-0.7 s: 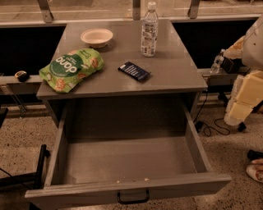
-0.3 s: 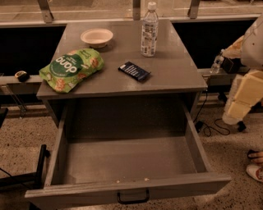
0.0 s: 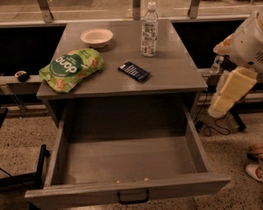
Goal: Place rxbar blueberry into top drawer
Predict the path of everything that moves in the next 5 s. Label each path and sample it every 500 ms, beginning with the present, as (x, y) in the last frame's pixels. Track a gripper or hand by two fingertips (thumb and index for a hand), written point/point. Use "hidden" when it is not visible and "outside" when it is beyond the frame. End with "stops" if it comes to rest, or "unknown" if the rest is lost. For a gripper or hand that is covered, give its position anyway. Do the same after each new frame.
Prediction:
robot gripper: (214, 114)/(215, 50) (165, 87)/(177, 36) (131, 77)/(147, 41) (122, 82)/(140, 52) (121, 81)/(137, 57) (127, 77)/(136, 63) (131, 73)/(136, 65) (123, 77)/(135, 58) (120, 79)/(137, 55) (123, 78)/(139, 56) (129, 76)/(139, 62)
human hand: (255, 156)/(249, 151) (253, 140)/(247, 130) (252, 119)/(250, 111) (255, 109)/(252, 105) (254, 110)/(252, 107) (253, 122)/(250, 117) (257, 144)/(253, 138) (258, 147)/(254, 140) (257, 145)/(254, 137) (255, 141)/(253, 134) (255, 140)/(252, 133)

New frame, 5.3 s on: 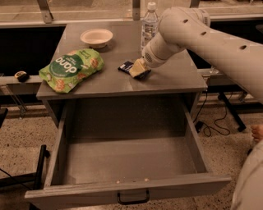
dark blue rxbar blueberry: (134, 70) (133, 68) (133, 64) (133, 78) (134, 88) (144, 102) (153, 118) (151, 121) (146, 132) (139, 143) (140, 141)
robot gripper: (132, 75)/(138, 65) (131, 73)/(137, 63) (133, 69)/(138, 60) (134, 84)/(139, 70) (135, 95)/(139, 76) (145, 109)/(147, 93) (157, 124)/(156, 109) (154, 127)/(154, 112) (148, 139)/(149, 124) (141, 149)/(143, 135) (142, 148)/(143, 134)

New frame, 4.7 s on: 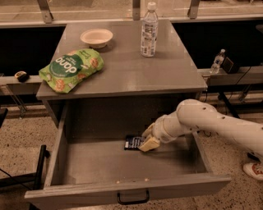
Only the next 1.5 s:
robot gripper: (141, 149)/(143, 135) (142, 147)/(144, 133) (142, 150)/(145, 126) (143, 155)/(147, 119)

